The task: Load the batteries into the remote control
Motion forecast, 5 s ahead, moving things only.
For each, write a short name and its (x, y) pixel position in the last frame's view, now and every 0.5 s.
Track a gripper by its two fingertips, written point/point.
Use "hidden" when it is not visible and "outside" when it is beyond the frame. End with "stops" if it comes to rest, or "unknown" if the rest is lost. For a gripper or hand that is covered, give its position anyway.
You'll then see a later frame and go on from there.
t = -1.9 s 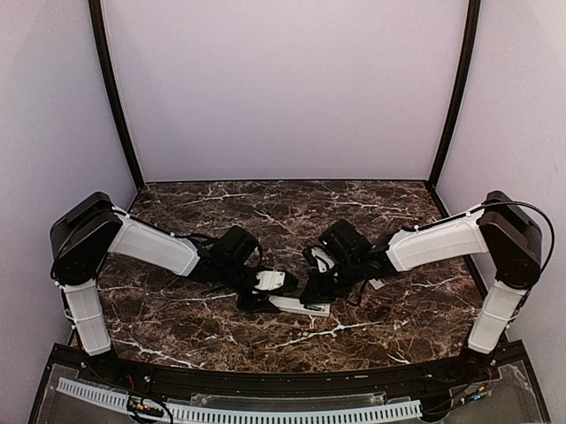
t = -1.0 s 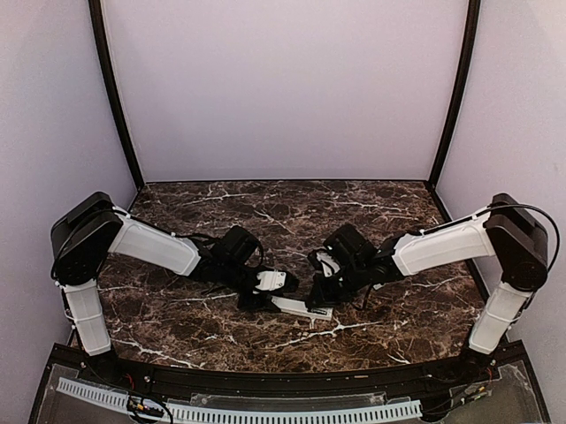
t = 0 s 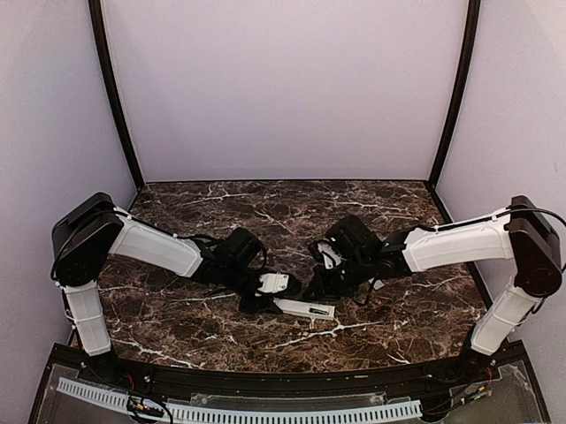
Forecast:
robot's left gripper: (283, 301)/(280, 313) (284, 305)/(283, 315) (284, 305)/(283, 316) (284, 305)/(283, 316) (286, 306)/(284, 316) (286, 306)/(284, 316) (286, 306)/(284, 317) (286, 306)/(284, 317) (282, 285)/(279, 313) (222, 190)/(243, 197) (210, 219)/(237, 210)
robot's right gripper: (305, 298)/(305, 298) (309, 305)/(309, 305) (307, 311)/(307, 311) (309, 311)/(309, 311) (315, 311)/(315, 311) (319, 309)/(319, 309) (323, 310)/(323, 310) (325, 308)/(325, 308) (322, 273)/(322, 273) (296, 236)/(308, 235) (299, 254)/(312, 253)

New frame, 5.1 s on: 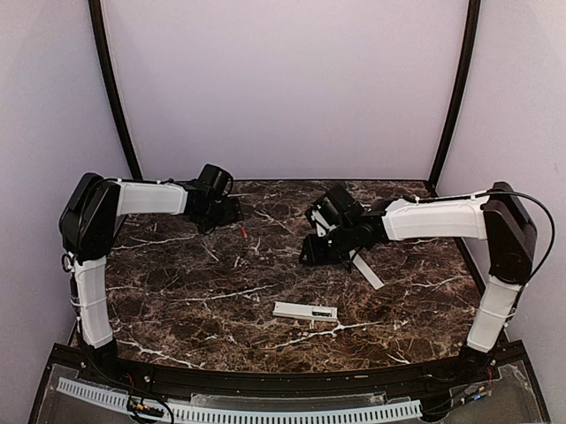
red battery: (243, 232) hidden hidden hidden hidden (301, 257) (322, 310) hidden hidden (323, 311) (323, 311)
robot's left gripper: (212, 224)/(239, 215) (225, 232)/(246, 226) (233, 235)/(243, 232) (236, 234)/(239, 233) (236, 229)/(239, 229) (307, 264)/(308, 266) (327, 311)/(326, 314) (332, 308)/(332, 310) (328, 310)/(328, 313) (330, 301)/(328, 317) (288, 274)/(289, 299)
robot's right gripper: (301, 260)/(314, 259) (300, 263)/(313, 263) (303, 268)/(316, 267) (306, 266)/(319, 265) (322, 258)/(336, 258) (346, 262)/(360, 263) (353, 268)/(367, 269) (356, 273)/(371, 274) (356, 273)/(371, 274) (356, 273)/(371, 274) (338, 285)/(338, 285)

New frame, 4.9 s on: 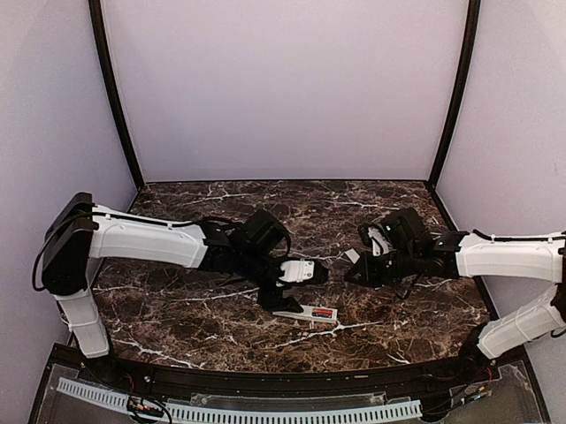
robot's left gripper: (303, 285)/(301, 310) (264, 265)/(276, 282) (261, 261)/(275, 276) (261, 260)/(275, 275) (261, 259)/(275, 274) (261, 255)/(276, 271) (224, 198)/(255, 215) (211, 212)/(242, 226) (212, 216)/(241, 229) stops
robot's right gripper: (346, 278)/(347, 278) (316, 301)/(316, 301) (316, 306)/(316, 306) (321, 306)/(322, 306) (325, 308)/(325, 308) (325, 287)/(329, 287) (357, 235)/(363, 234) (346, 241)/(352, 239) (349, 250)/(354, 249) stops

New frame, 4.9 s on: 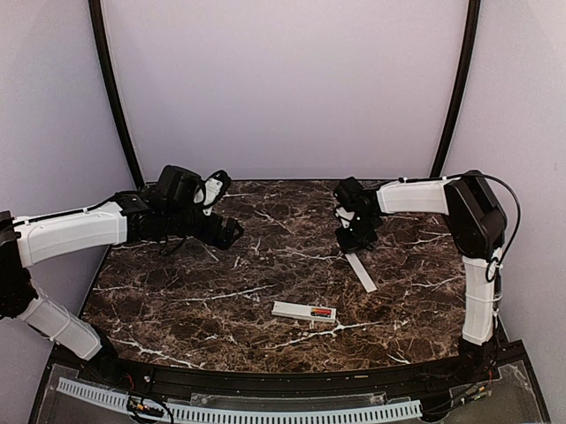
white battery cover: (359, 270) (353, 273) (343, 266) (331, 259) (325, 256) (316, 232) (309, 224) (306, 227) (312, 215) (317, 211) (318, 213)
robot's left gripper: (212, 218)/(242, 232) (223, 221)/(249, 232) (291, 265)/(315, 266) (318, 257)/(337, 253) (325, 255)/(332, 253) (326, 243)/(326, 243) (321, 216)/(321, 217) (320, 231)/(320, 232) (306, 202)/(320, 224) (306, 208)/(324, 228) (315, 217)/(326, 228)
robot's right gripper: (350, 251)/(350, 251) (345, 249)/(345, 249) (337, 244)/(337, 244) (325, 231)/(325, 231) (322, 224)/(322, 224) (320, 198)/(340, 193) (319, 208)/(323, 191) (303, 207)/(303, 206) (312, 189)/(312, 189) (322, 186)/(323, 186) (323, 188)/(323, 188)

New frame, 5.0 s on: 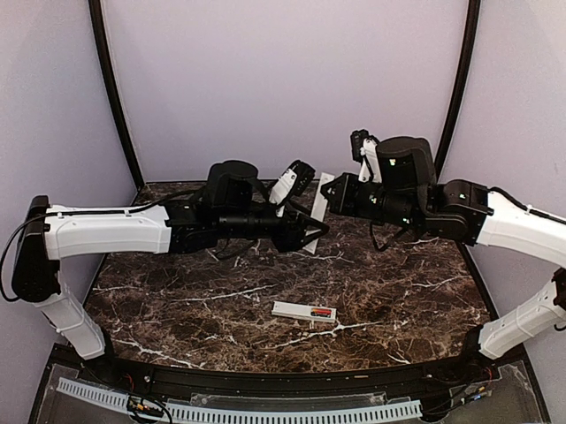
white battery cover: (318, 213) (319, 210) (316, 209) (316, 218) (316, 224) (315, 221) (310, 222) (305, 271) (307, 298) (307, 305) (307, 307)
robot's left gripper: (315, 217)/(326, 228) (319, 218)/(325, 225) (316, 218)/(321, 226) (321, 228)/(320, 241) (324, 237)/(322, 251) (325, 229)/(321, 257) (291, 205)/(304, 246) (223, 223)/(249, 231) (204, 225)/(233, 230) stops
robot's right gripper: (323, 188)/(323, 188) (325, 188)/(326, 188) (318, 196)/(345, 182) (334, 234)/(333, 178) (310, 236)/(305, 211) (308, 230)/(305, 216) (308, 211)/(312, 201) (296, 279)/(300, 271) (299, 306)/(302, 297) (298, 309)/(300, 299) (300, 315)/(302, 306)

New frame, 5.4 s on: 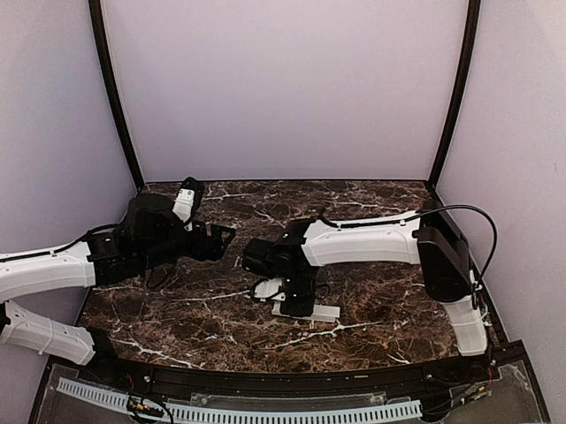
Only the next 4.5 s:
robot's left gripper: (205, 225)/(233, 232) (205, 225)/(234, 232) (206, 225)/(235, 233) (207, 226)/(235, 233) (208, 225)/(236, 233) (208, 225)/(236, 232) (209, 224)/(237, 232) (210, 224)/(237, 232) (220, 221)/(243, 241) (279, 298)/(281, 336)
robot's right gripper: (301, 314)/(302, 305) (301, 316)/(302, 304) (300, 318)/(302, 302) (300, 317)/(301, 306) (298, 321)/(299, 307) (298, 319)/(298, 309) (299, 323)/(298, 308) (295, 325)/(295, 304) (302, 257)/(306, 249) (361, 279)/(361, 279)

